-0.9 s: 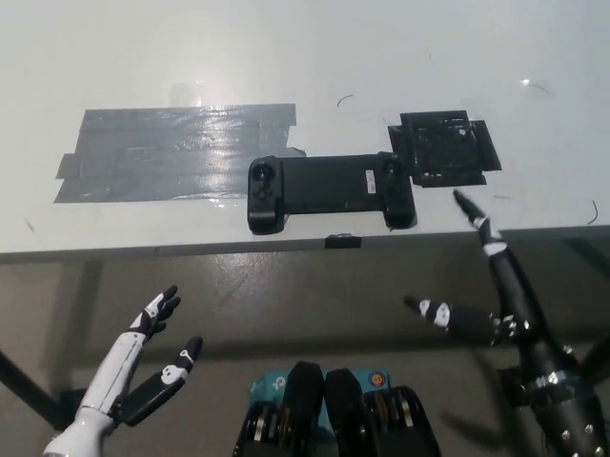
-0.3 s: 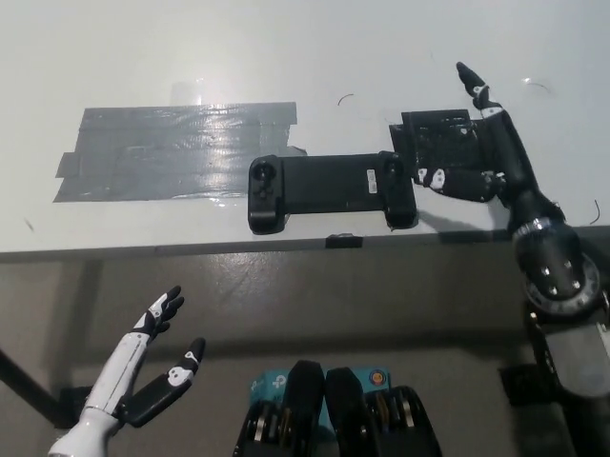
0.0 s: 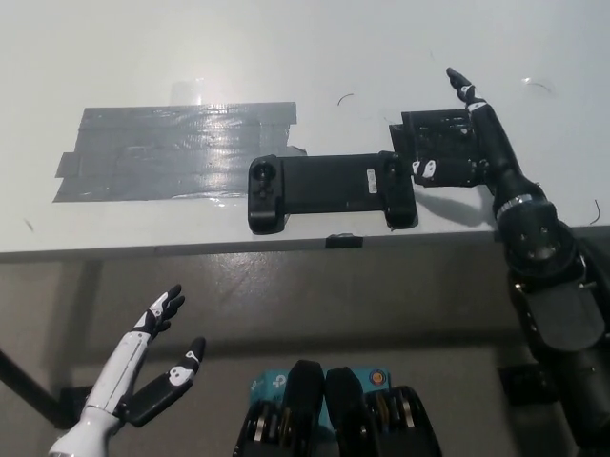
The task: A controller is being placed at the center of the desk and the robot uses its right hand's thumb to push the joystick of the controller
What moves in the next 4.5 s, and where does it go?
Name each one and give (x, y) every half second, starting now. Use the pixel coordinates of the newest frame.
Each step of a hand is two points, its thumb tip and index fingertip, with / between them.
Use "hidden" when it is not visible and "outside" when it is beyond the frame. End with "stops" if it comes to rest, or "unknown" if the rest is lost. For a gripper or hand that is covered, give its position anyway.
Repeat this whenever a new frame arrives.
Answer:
left robot hand: (201, 339)/(179, 287) (201, 337)/(179, 285) (201, 332)/(180, 280) (202, 329)/(180, 276) (202, 326)/(180, 274) (203, 325)/(181, 272) (203, 324)/(181, 271) (203, 323)/(182, 271) (201, 323)/(182, 271) (200, 328)/(181, 276)
right robot hand: (398, 166)/(449, 70) (390, 164)/(438, 76) (382, 165)/(428, 76) (382, 161)/(430, 80) (384, 158)/(434, 77) (390, 146)/(441, 60) (408, 106)/(465, 18) (408, 89)/(487, 5) (400, 214)/(470, 112) (394, 320)/(444, 209)

